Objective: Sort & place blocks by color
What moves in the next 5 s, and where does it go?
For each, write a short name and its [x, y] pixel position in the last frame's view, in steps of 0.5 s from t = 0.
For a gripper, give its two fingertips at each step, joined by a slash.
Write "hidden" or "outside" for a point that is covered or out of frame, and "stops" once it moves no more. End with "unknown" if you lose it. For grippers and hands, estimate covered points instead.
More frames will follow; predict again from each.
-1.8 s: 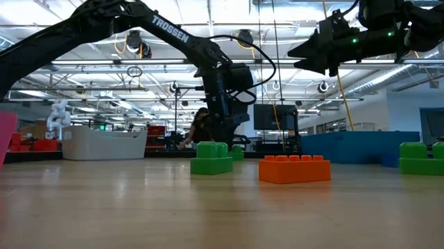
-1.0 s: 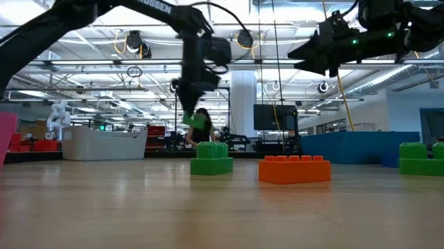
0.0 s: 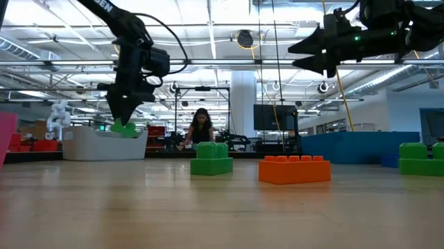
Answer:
robot's left gripper: [117, 123]/[124, 125] [129, 108]/[145, 109] [176, 79]/[188, 71] [224, 36]/[234, 20] [224, 49]/[234, 29] [242, 47]/[252, 29] [250, 84]/[257, 72] [257, 62]/[259, 51] [257, 65]/[258, 56] [257, 69]/[258, 61] [257, 69]/[258, 60]
robot's right gripper: [290, 51]/[294, 64] [290, 50]/[294, 62] [289, 44]/[291, 58] [288, 15]/[285, 33] [292, 1]/[285, 23] [291, 10]/[285, 28] [279, 55]/[283, 63] [281, 61]/[288, 70] [348, 102]/[364, 108] [390, 126]/[416, 129] [405, 156]/[434, 155]

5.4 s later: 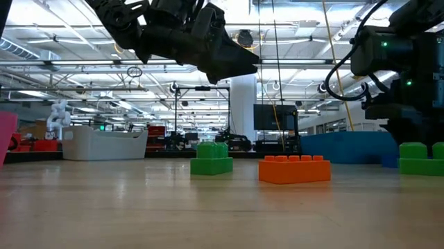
blue block: [401, 160] [380, 151] [293, 79] [273, 58] [263, 69] [258, 69] [257, 68] [226, 60] [188, 50] [149, 39] hidden
robot's left gripper: [257, 69]/[258, 60] [256, 73]/[256, 65] [263, 39]/[262, 25] [261, 56]/[265, 34] [258, 63]/[266, 41] [253, 74]/[263, 57] [256, 69]/[263, 57] [257, 67]/[262, 58] [242, 38]/[244, 30] [158, 42]/[157, 24] outside
robot's right gripper: [407, 162]/[426, 161] [377, 149]/[385, 151] [282, 75]/[283, 80] [276, 66]/[276, 71] [265, 72]/[265, 76] [258, 72]/[259, 77] [258, 72]/[259, 77] [258, 73]/[259, 78] [260, 75]/[260, 81] [268, 95]/[269, 95] [264, 50]/[269, 52]

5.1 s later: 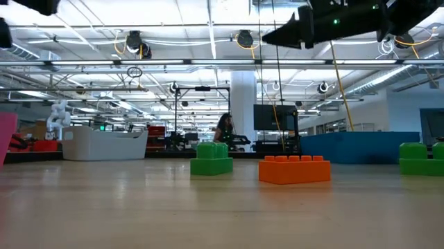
robot's left gripper: outside outside [1, 45]/outside [35, 48]/outside outside outside outside outside [21, 101]/outside outside outside
robot's right gripper: [264, 40]/[269, 43] [265, 33]/[271, 36] [265, 37]/[271, 40] [266, 45]/[271, 47] [273, 44]/[277, 46] [279, 39]/[283, 42] stops

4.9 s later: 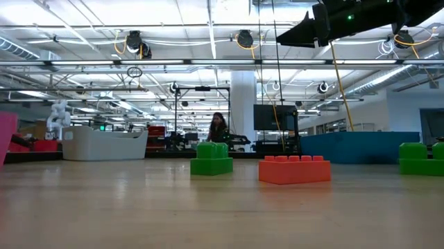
green block: [212, 159] [212, 159] [212, 159] [212, 159] [212, 159] [212, 159] [205, 158] [176, 114] hidden hidden hidden
robot's left gripper: outside outside [138, 63]/[152, 48] [205, 111]/[223, 102] [193, 132]/[213, 129] [203, 143]/[233, 136] [192, 169]/[214, 173] [175, 118]/[180, 120] [127, 85]/[133, 88] [112, 93]/[119, 96] [105, 91]/[125, 100]
robot's right gripper: [279, 40]/[283, 43] [278, 39]/[283, 42] [279, 41]/[283, 43] [285, 42]/[290, 43] stops

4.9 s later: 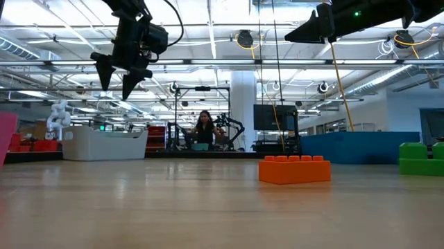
robot's left gripper: [106, 91]/[124, 99] [114, 92]/[131, 98] [190, 75]/[202, 73] [230, 73]/[241, 66] [229, 51]/[231, 36] [227, 49]/[226, 36] [229, 37]/[227, 22] [229, 35]/[228, 19] [228, 40]/[227, 26] [227, 36]/[226, 20] [227, 36]/[226, 20]
robot's right gripper: [287, 38]/[292, 40] [287, 38]/[292, 40] [285, 43]/[291, 45] [284, 60]/[288, 60] [276, 71]/[281, 74] [285, 68]/[286, 80] [286, 14]/[285, 36] [355, 66]/[352, 75] [417, 87]/[409, 92] [436, 126]/[424, 123] [442, 145]/[429, 138]

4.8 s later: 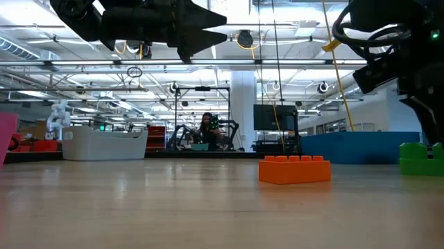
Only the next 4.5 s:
green block: [427, 160] [427, 160] [427, 160] [427, 160] [427, 160] [427, 160] [410, 151] [343, 110] [275, 68] [234, 44]
robot's left gripper: [227, 36]/[226, 21] [227, 35]/[226, 21] [227, 35]/[226, 21] [227, 35]/[226, 21] [227, 35]/[226, 21] [227, 36]/[226, 21] [227, 36]/[226, 22] [228, 33]/[225, 20] [228, 27]/[224, 15] [227, 37]/[224, 27]
robot's right gripper: outside/[434, 134] [442, 151]/[430, 145] [436, 152]/[425, 145] [431, 152]/[422, 146] [439, 163]/[431, 157] outside/[440, 159] [426, 156]/[420, 154] [272, 75]/[274, 75] [236, 56]/[239, 59] [230, 49]/[233, 52]

